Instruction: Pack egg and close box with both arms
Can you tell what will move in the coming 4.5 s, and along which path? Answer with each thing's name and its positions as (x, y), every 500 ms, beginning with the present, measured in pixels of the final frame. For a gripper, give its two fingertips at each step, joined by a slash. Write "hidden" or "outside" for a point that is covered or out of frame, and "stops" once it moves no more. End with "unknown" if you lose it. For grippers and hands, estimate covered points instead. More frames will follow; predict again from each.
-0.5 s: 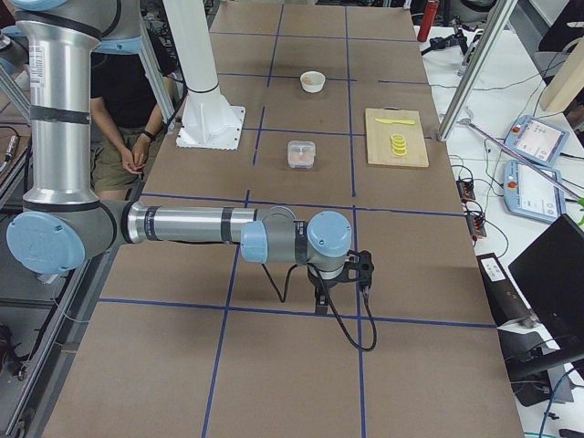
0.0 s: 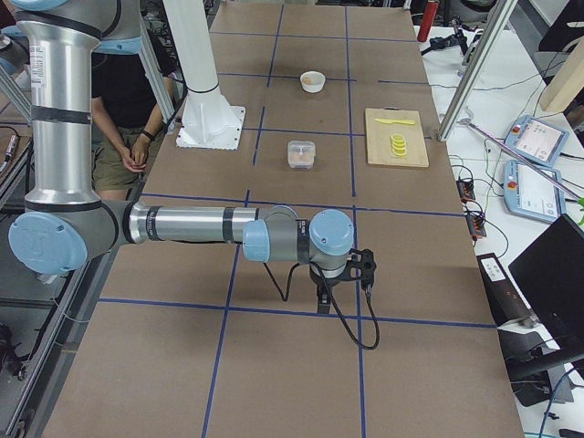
right gripper: (323, 314)/(323, 311) (324, 312)/(324, 309) (325, 310)/(325, 307) (327, 308)/(327, 306) (329, 306)/(329, 304) (332, 304)/(332, 301) stops
left gripper: outside outside (345, 29)/(345, 27) (333, 46)/(333, 44) (321, 64)/(321, 62) (317, 71)/(317, 69) (313, 79)/(313, 76) (310, 83)/(310, 80) (309, 84)/(309, 81) (306, 83)/(306, 80)

